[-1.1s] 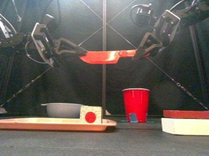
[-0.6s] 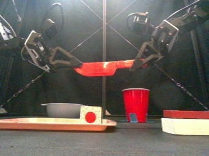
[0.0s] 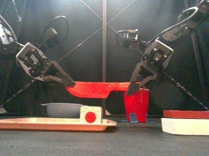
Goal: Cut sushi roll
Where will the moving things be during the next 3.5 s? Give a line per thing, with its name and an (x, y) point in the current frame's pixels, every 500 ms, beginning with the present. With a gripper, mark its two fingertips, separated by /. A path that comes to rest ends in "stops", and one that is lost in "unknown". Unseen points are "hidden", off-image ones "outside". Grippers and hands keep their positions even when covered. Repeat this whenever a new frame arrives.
red plastic knife: (103, 89) (103, 95) (104, 98) (104, 100) (105, 105) (104, 113) stops
robot's left gripper: (74, 82)/(73, 81) (72, 87)/(71, 85) (74, 93)/(73, 93) (74, 95)/(73, 94) (74, 98)/(73, 97) (73, 105)/(72, 104) (71, 112)/(70, 112) (74, 109)/(74, 108)
robot's right gripper: (130, 86)/(130, 87) (132, 92)/(131, 93) (133, 94)/(133, 95) (134, 97)/(133, 98) (134, 103)/(134, 104) (135, 111)/(134, 111) (134, 114)/(134, 114) (131, 114)/(131, 114)

